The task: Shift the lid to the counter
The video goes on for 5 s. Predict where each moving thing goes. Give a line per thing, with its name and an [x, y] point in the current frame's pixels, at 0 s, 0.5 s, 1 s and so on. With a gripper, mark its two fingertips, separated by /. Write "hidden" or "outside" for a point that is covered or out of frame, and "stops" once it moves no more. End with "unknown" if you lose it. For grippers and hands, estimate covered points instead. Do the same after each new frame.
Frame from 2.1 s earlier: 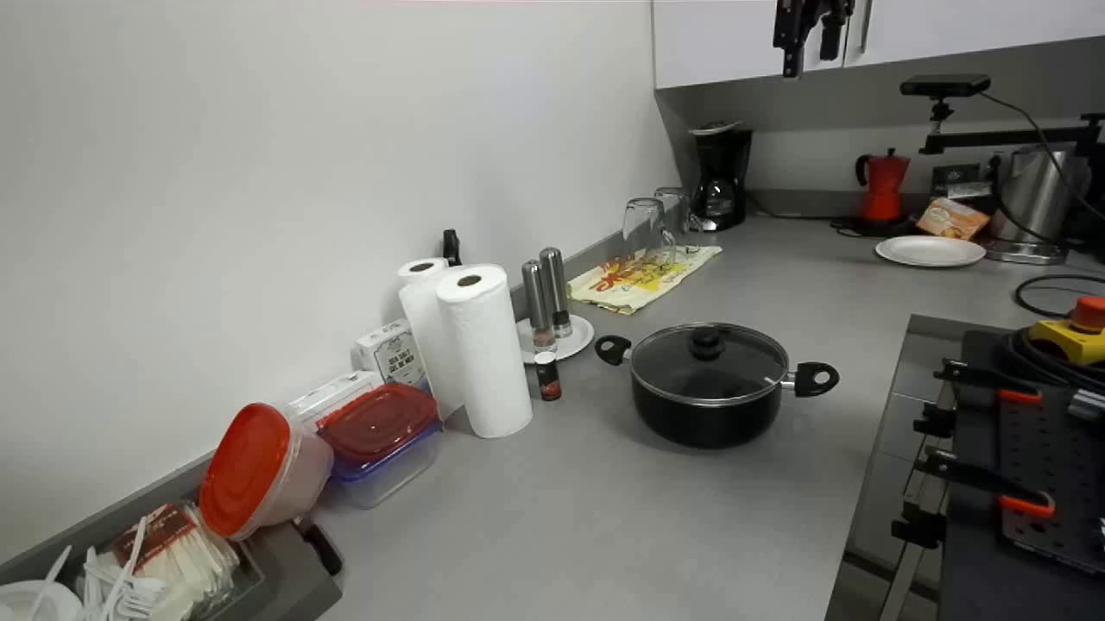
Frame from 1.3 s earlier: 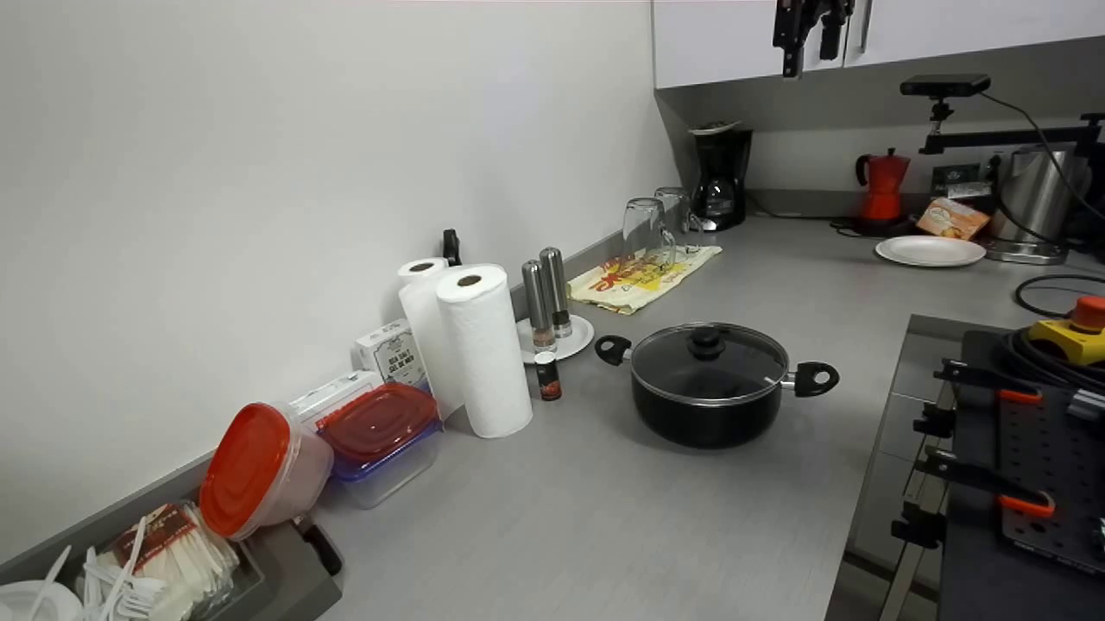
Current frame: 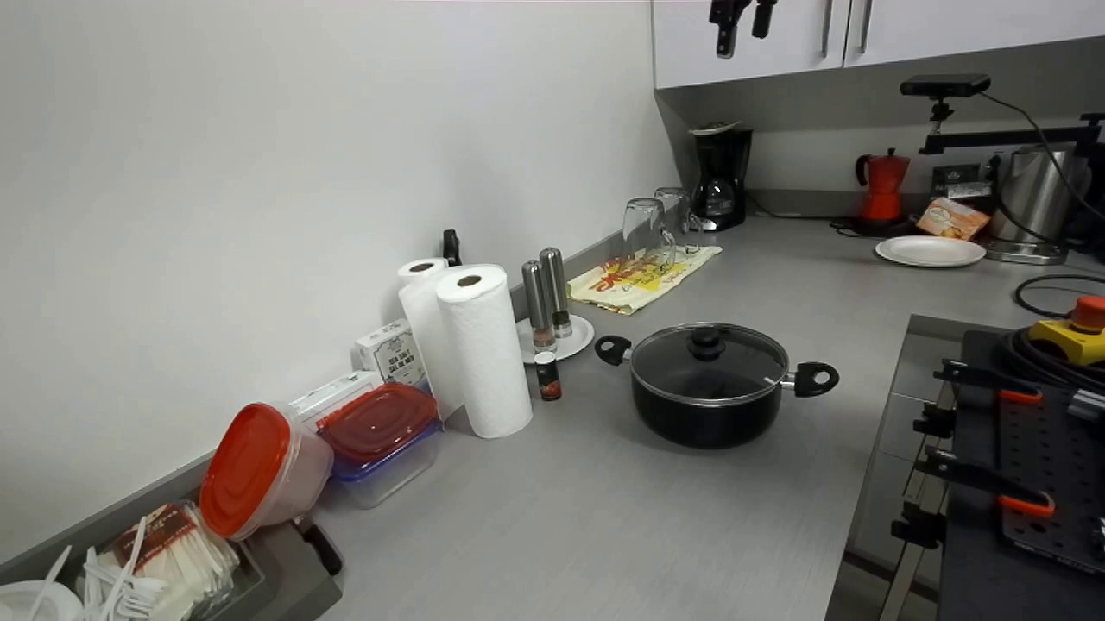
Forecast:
gripper: [758, 36]/[725, 57] [673, 90]/[643, 110] [674, 165]/[645, 183] [688, 216]/[661, 237] [694, 245]/[669, 268] [721, 294]/[689, 324] [761, 322]/[716, 355] [748, 261]/[699, 289] [732, 246]/[684, 272] [722, 260]/[677, 285] [726, 282]/[682, 307]

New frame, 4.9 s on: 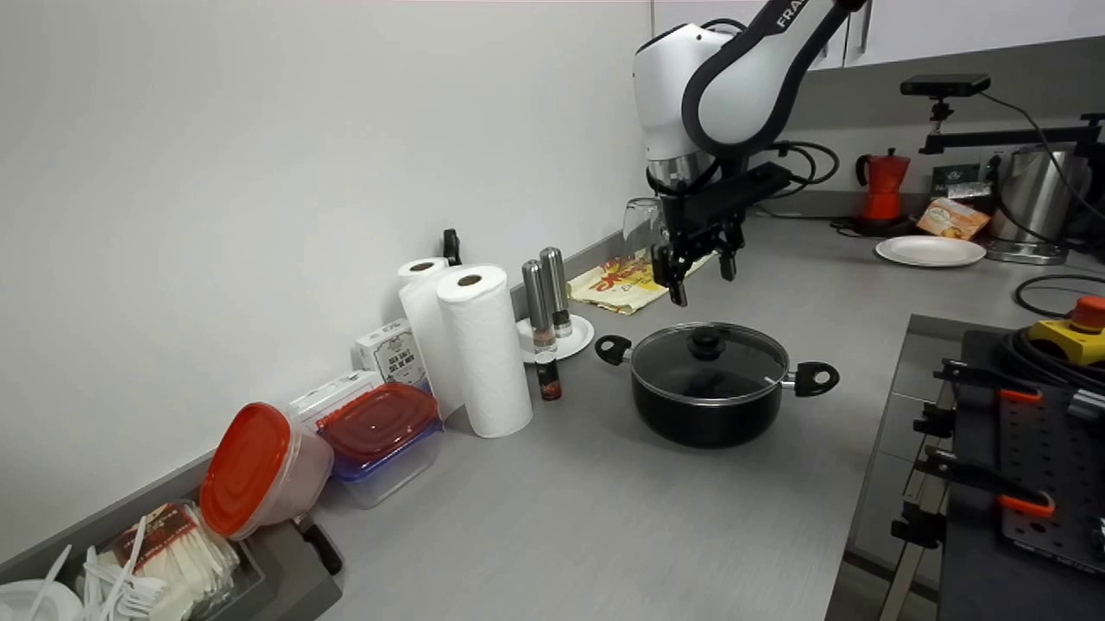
glass pot lid: [708, 361] [708, 361] [708, 361] [708, 361] [708, 361] [708, 361] [707, 361] [706, 362] [704, 350] [708, 300] [730, 232]
gripper: [725, 280]/[682, 305] [729, 287]/[687, 312] [723, 282]/[682, 306] [714, 296]/[675, 319] [716, 306]/[677, 329] [719, 313]/[681, 337] [722, 327]/[687, 349] [717, 335]/[697, 348] [716, 333]/[696, 345] [716, 273]/[696, 284] [739, 202]/[718, 215]

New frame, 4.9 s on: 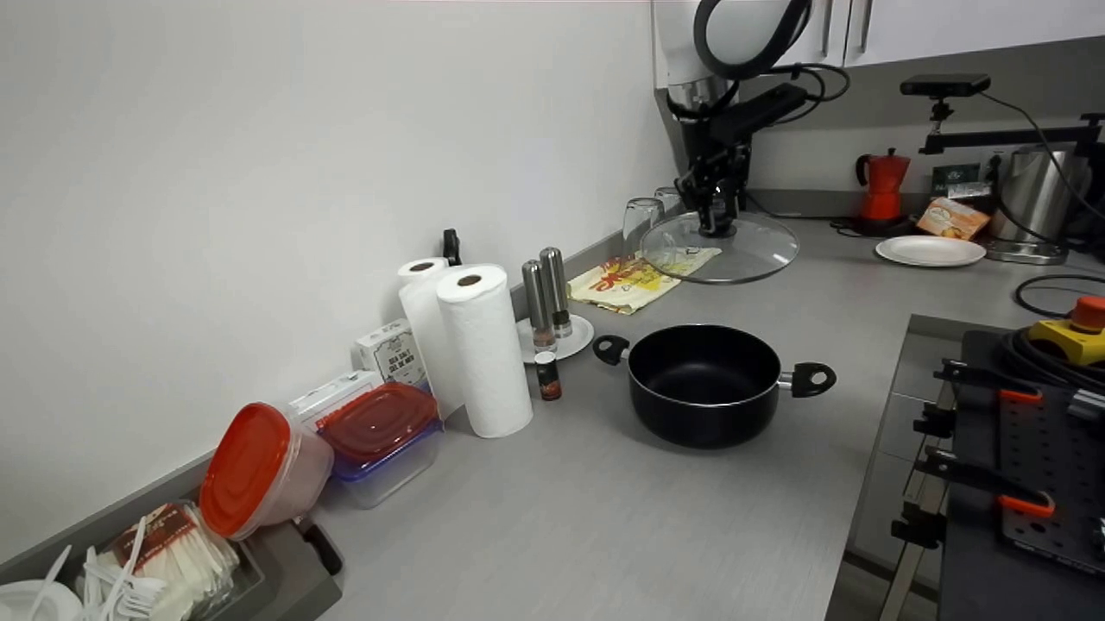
glass pot lid: [718, 245] [760, 200] [790, 184] [783, 218] [776, 252] [769, 281] [758, 295] [747, 302] [745, 316] [739, 323] [739, 323]
gripper: [730, 219]/[710, 231] [775, 169]/[754, 182] [806, 153]/[783, 165] [796, 178]/[775, 189] [783, 230]/[763, 240] [781, 260]/[761, 269] [766, 276]/[746, 285] [756, 280]/[735, 288] [754, 301]/[735, 309] [746, 300]/[727, 309] [745, 301]/[726, 309]

